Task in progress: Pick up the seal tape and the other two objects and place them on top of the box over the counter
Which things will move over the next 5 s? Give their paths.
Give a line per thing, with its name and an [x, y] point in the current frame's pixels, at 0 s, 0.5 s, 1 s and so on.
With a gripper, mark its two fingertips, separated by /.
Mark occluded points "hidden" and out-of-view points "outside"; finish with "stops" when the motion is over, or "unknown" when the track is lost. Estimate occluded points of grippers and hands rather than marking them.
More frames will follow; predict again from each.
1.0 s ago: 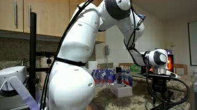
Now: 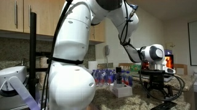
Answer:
black remote control: [164, 107] [164, 107] [164, 107] [164, 107] [164, 107] [159, 94] [154, 80] [146, 74] [138, 68] [130, 63] [124, 63]
gripper: [165, 104]/[149, 99] [170, 105]/[154, 100] outside/[158, 106] [168, 109]/[161, 106] [167, 108]/[161, 106] [166, 101]/[159, 99] [160, 82]/[153, 82] [148, 62]/[142, 64] [142, 58]/[136, 60] [133, 62]/[128, 63] [125, 63]/[121, 64]

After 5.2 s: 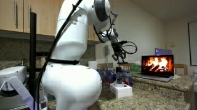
black remote control: [123, 63] [121, 64] [121, 66] stops
gripper: [124, 63]/[120, 64] [123, 64]/[119, 65] [123, 66]/[119, 67] [123, 66]/[119, 67] [122, 66]/[118, 66] [122, 66]/[118, 66] [122, 66]/[118, 67] [122, 66]/[118, 67] [122, 66]/[117, 67] [124, 66]/[115, 66] [124, 62]/[115, 63]

